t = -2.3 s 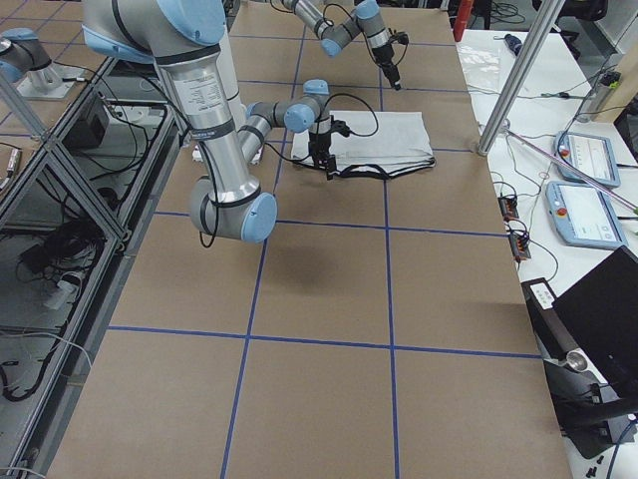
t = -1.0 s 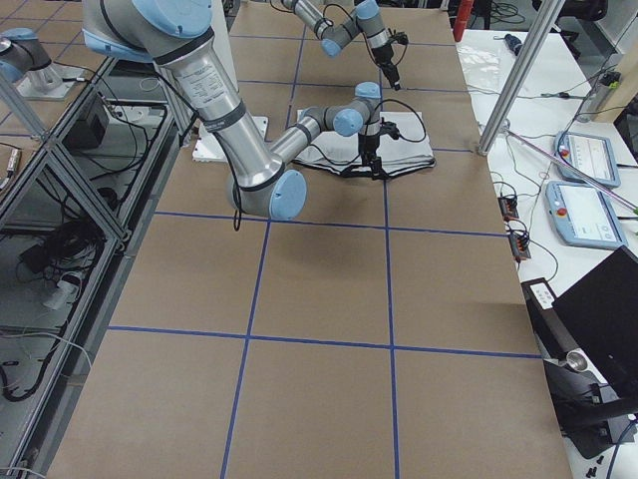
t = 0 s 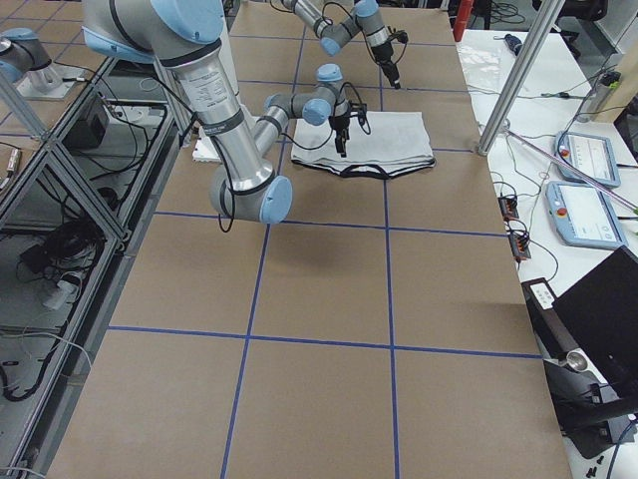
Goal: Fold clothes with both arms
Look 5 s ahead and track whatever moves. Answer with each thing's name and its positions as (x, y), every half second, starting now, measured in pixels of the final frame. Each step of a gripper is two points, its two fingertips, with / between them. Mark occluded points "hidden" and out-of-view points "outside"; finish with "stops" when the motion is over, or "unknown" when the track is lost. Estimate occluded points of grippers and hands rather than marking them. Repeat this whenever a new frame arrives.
robot's right gripper: (348, 142)/(345, 158) (325, 139)/(314, 154) (310, 141)/(298, 156) (302, 146)/(290, 160) (306, 143)/(293, 158) (311, 140)/(299, 155) (310, 144)/(297, 158) (308, 146)/(295, 160) (306, 148)/(293, 161) (305, 150)/(294, 162) (302, 155)/(295, 162)

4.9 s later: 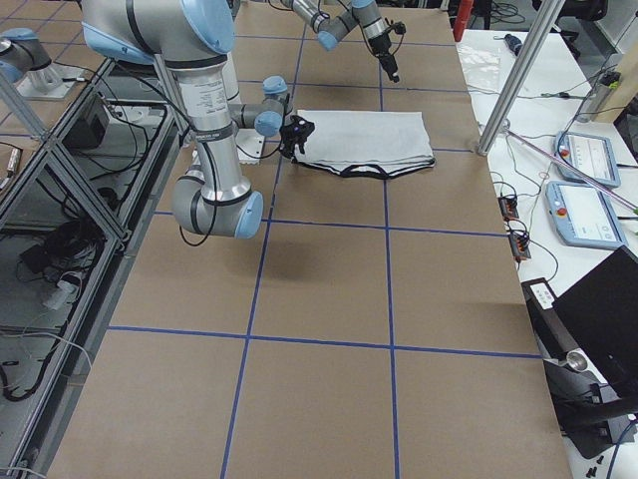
robot's left gripper: (394, 81)/(398, 83) (392, 80)/(396, 81) (392, 80)/(396, 81) (392, 79)/(396, 81) (380, 81)/(385, 81) (339, 89)/(345, 88) (308, 104)/(315, 105) (294, 110)/(301, 113) (288, 111)/(295, 116) stops

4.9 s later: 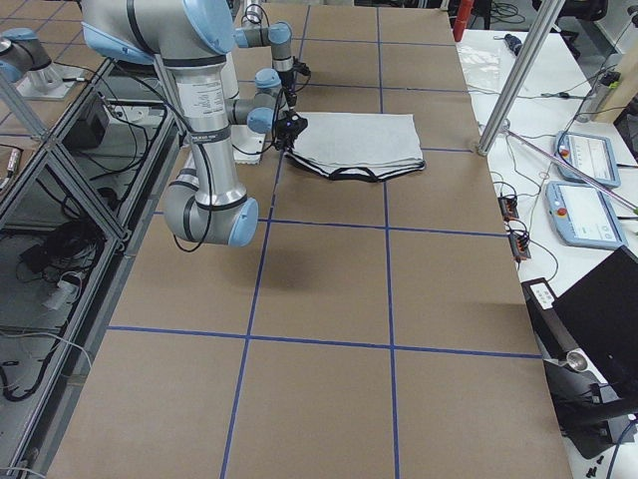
robot's left gripper: (288, 112)/(291, 115) (290, 112)/(293, 115) (289, 112)/(293, 115) (289, 113)/(292, 116) (290, 115)/(290, 115) (288, 109)/(289, 109) (283, 100)/(283, 100) (293, 93)/(293, 93) (325, 87)/(325, 87) (345, 92)/(346, 92) (353, 97)/(353, 97)
robot's right gripper: (293, 151)/(291, 152) (293, 150)/(291, 152) (293, 150)/(291, 152) (293, 150)/(291, 152) (293, 150)/(291, 152) (288, 150)/(286, 151) (272, 148)/(270, 149) (290, 139)/(289, 140) (322, 134)/(321, 136) (349, 137)/(347, 139) (369, 143)/(367, 145)

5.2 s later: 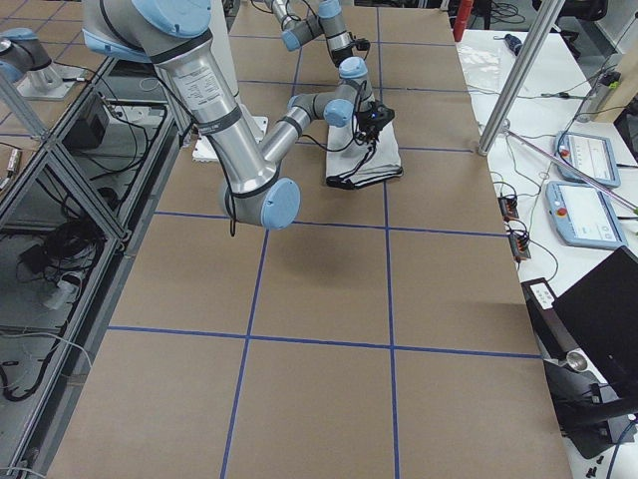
robot's left gripper: (355, 98)/(356, 98) (359, 99)/(359, 99) (379, 103)/(380, 103) (405, 99)/(409, 100) (406, 91)/(409, 93) (398, 75)/(399, 77) (401, 40)/(400, 43) outside outside outside outside
robot's right gripper: (377, 143)/(375, 145) (382, 145)/(381, 147) (386, 152)/(383, 155) (423, 160)/(410, 175) (428, 167)/(416, 185) (416, 163)/(406, 184) (410, 198)/(405, 223) (404, 259)/(405, 291) (381, 294)/(386, 329) (363, 312)/(366, 348) (360, 314)/(362, 350)

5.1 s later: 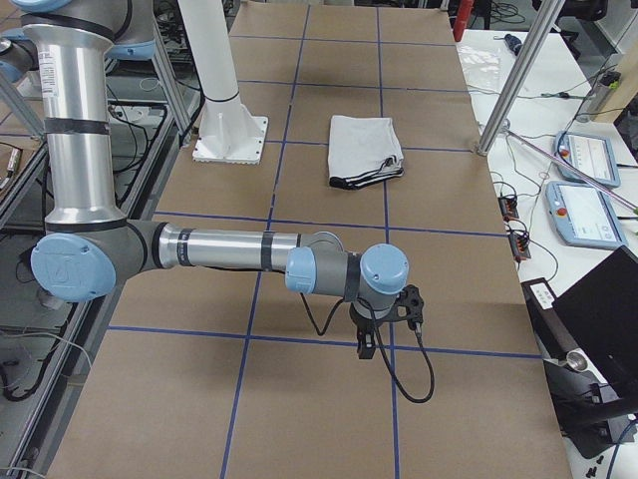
robot's right gripper: (360, 313)/(362, 350) (363, 307)/(366, 343) (363, 304)/(367, 339) stops

